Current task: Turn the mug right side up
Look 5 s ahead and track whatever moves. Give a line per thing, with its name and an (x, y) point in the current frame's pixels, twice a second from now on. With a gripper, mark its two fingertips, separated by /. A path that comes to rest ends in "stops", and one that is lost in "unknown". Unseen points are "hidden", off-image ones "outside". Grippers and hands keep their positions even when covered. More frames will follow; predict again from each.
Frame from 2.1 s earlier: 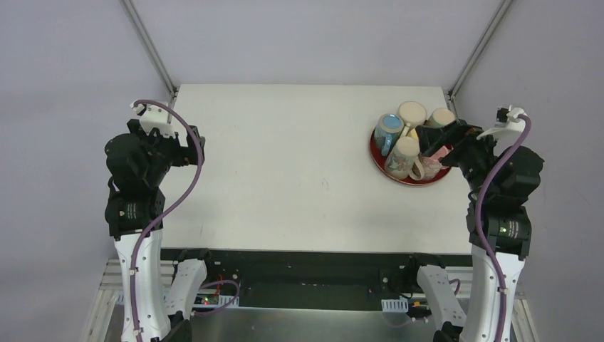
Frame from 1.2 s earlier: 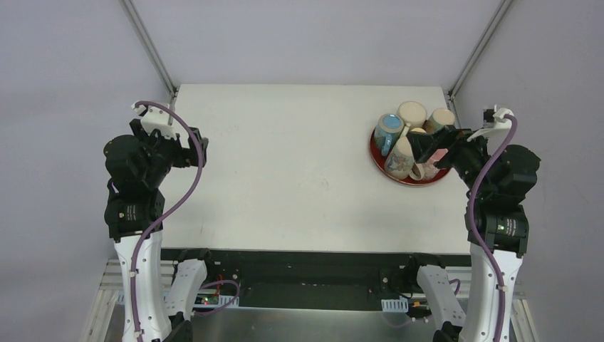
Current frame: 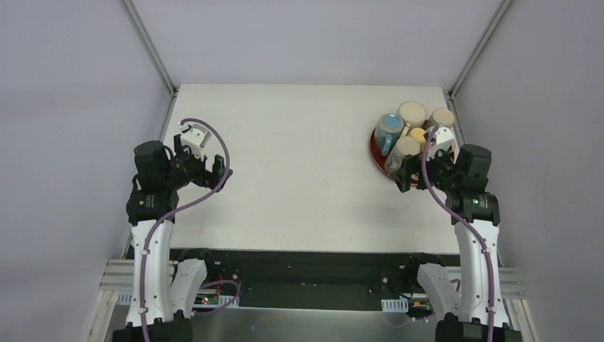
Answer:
robot's left gripper: (206, 155)/(232, 169) (212, 165)/(236, 178) stops
robot's right gripper: (391, 173)/(416, 163) (391, 177)/(414, 167) (402, 179)/(424, 173) (406, 172)/(428, 167) (405, 174)/(427, 169) (401, 177)/(422, 173) (396, 180)/(416, 173) (397, 177)/(418, 169) (394, 174)/(414, 165) (395, 174)/(411, 165) (398, 167)/(411, 161)

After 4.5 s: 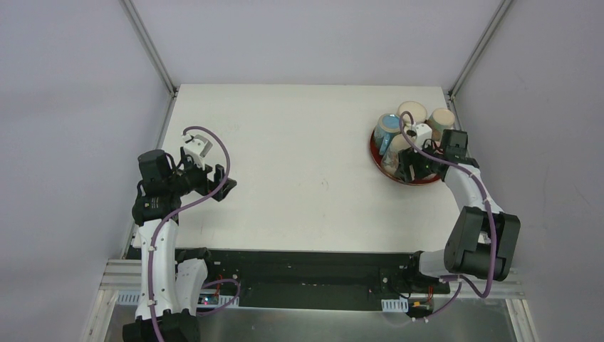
cream patterned mug: (398, 155) (398, 155) (398, 155) (397, 155) (396, 154) (392, 152) (388, 149) (376, 139) (362, 126) (348, 115) (335, 105)
robot's left gripper: (213, 167)/(236, 180) (213, 167)/(235, 180) (213, 168)/(235, 180) (213, 167)/(236, 180) (213, 167)/(236, 180) (213, 167)/(236, 180) (214, 167)/(236, 180) (219, 159)/(239, 172) (259, 143)/(273, 157) (282, 123)/(292, 129) (295, 125)/(299, 120)
robot's right gripper: (395, 173)/(411, 165) (398, 168)/(410, 161) (400, 170)/(409, 164) (402, 168)/(408, 165) (401, 167)/(406, 164) (404, 168)/(409, 166) (400, 166)/(405, 163) (371, 151)/(375, 149) (362, 142)/(366, 141) (348, 126)/(352, 126) (335, 102)/(336, 104)

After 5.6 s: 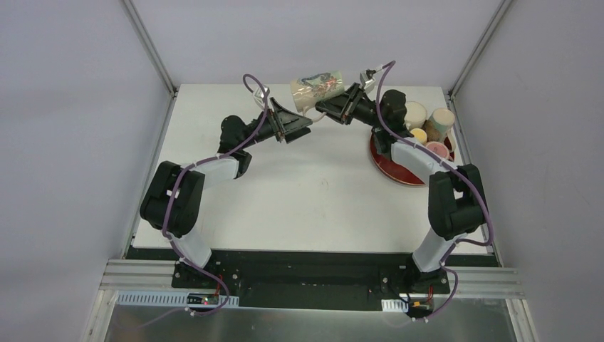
cream patterned mug: (317, 92) (313, 95) (309, 98) (308, 97) (307, 97) (307, 97) (308, 97) (303, 95) (291, 96) (276, 100) (261, 105)
robot's left gripper: (310, 127)/(310, 119) (310, 125)/(309, 117) (310, 124)/(309, 117) (310, 122)/(309, 117) (309, 121)/(309, 119) (309, 121)/(309, 119) (310, 121)/(309, 120) (306, 119)/(305, 117) (297, 119)/(297, 117) (282, 123)/(283, 121) (265, 130)/(267, 128)
robot's right gripper: (317, 104)/(317, 106) (310, 112)/(310, 114) (307, 113)/(307, 115) (304, 112)/(304, 114) (303, 111)/(303, 113) (303, 111)/(303, 112) (303, 112)/(301, 116) (301, 117)/(300, 123) (311, 124)/(312, 127) (328, 139)/(336, 137) (347, 167)/(361, 153)

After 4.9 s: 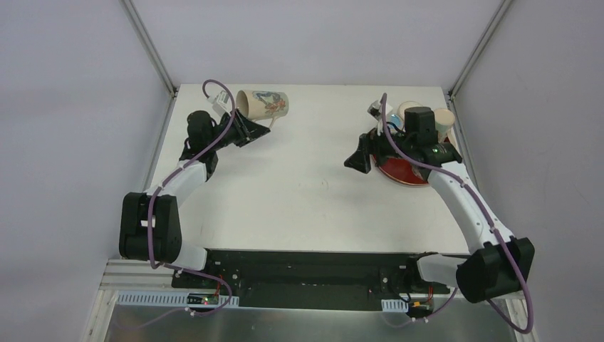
cream patterned mug: (262, 105) (253, 106) (238, 116) (227, 119) (217, 123) (212, 121) (201, 121) (199, 119) (198, 117) stops
robot's left gripper: (267, 129)/(269, 127) (252, 129)/(255, 128) (233, 140)/(237, 140) (220, 141)/(225, 141) (209, 144)/(214, 144) (204, 139)/(209, 140) (193, 138)/(198, 138) (192, 137)/(197, 137) (192, 134)/(197, 134) (192, 133)/(196, 133) (188, 129)/(199, 129)
robot's right gripper: (345, 163)/(358, 151) (354, 184)/(368, 168) (356, 189)/(370, 171) stops

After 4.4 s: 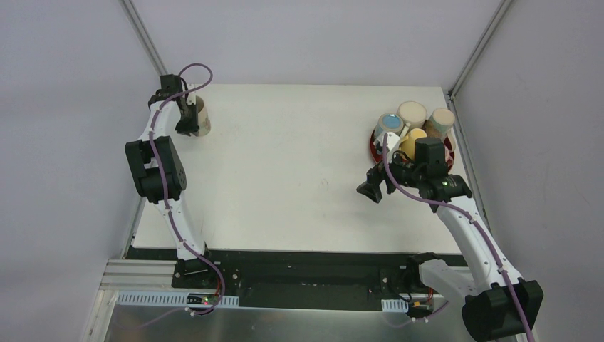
robot's left gripper: (192, 133)/(196, 133) (189, 129)/(198, 129) (178, 128)/(202, 127) (178, 133)/(207, 135) (199, 158)/(224, 166) (208, 164)/(230, 174) (208, 166)/(231, 176) stops
robot's right gripper: (358, 189)/(372, 169) (358, 188)/(372, 169) (358, 188)/(373, 169) (374, 172)/(395, 156) (419, 171)/(444, 159) (444, 175)/(467, 168) (437, 169)/(458, 159) (424, 156)/(444, 151) (425, 147)/(447, 144) stops

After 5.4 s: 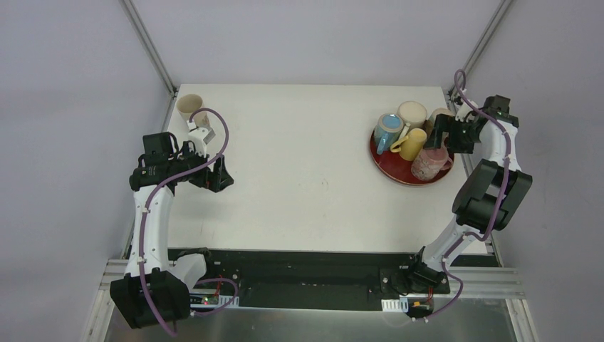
pink mug: (429, 162) (420, 164) (408, 163) (407, 163) (406, 163) (405, 162) stops
robot's right gripper: (424, 147)/(445, 150) (415, 156)/(434, 160) (406, 165)/(424, 165) (410, 179)/(427, 171) (412, 182)/(426, 170) (410, 179)/(423, 167) (412, 174)/(419, 167) (412, 174)/(418, 167) (412, 170)/(414, 167) (411, 173)/(414, 170) (413, 168)/(416, 165)

